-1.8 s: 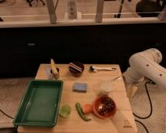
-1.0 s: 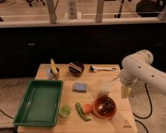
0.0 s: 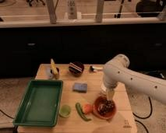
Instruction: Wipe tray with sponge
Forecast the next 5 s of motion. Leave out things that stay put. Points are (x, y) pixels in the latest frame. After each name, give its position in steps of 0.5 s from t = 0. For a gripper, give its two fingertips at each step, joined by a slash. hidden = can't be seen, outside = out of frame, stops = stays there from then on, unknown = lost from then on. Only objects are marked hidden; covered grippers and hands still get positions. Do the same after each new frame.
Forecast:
robot's right gripper: (109, 100)/(104, 82) (103, 100)/(97, 83) (97, 100)/(92, 83) (93, 99)/(87, 83) (90, 98)/(85, 82) (88, 97)/(83, 82) (88, 97)/(83, 83) (89, 97)/(84, 83) (88, 98)/(83, 84) (88, 98)/(83, 84) (87, 98)/(82, 85)

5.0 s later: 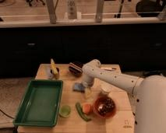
blue sponge: (80, 87) (80, 88) (80, 88) (80, 90) (82, 91) (81, 88) (76, 89) (72, 90) (64, 91) (58, 93) (54, 95)
robot's right gripper: (87, 98)/(82, 85) (87, 99)/(82, 85) (86, 98)/(82, 86) (85, 95)/(83, 90) (86, 91)/(85, 90) (85, 89)/(84, 87) (82, 90)/(81, 88) (77, 89)/(76, 88) (68, 91)/(67, 89) (62, 92)/(61, 91) (59, 94)/(59, 93)

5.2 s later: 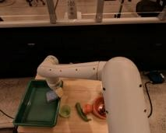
blue sponge: (53, 96) (50, 98) (50, 100) (49, 102) (48, 103) (47, 104) (46, 105) stops
robot's right gripper: (57, 94)/(56, 93) (55, 96)/(54, 95) (54, 98)/(53, 97) (53, 99)/(52, 98) (52, 100)/(51, 99) (51, 101)/(50, 100) (50, 103)/(49, 102) stops

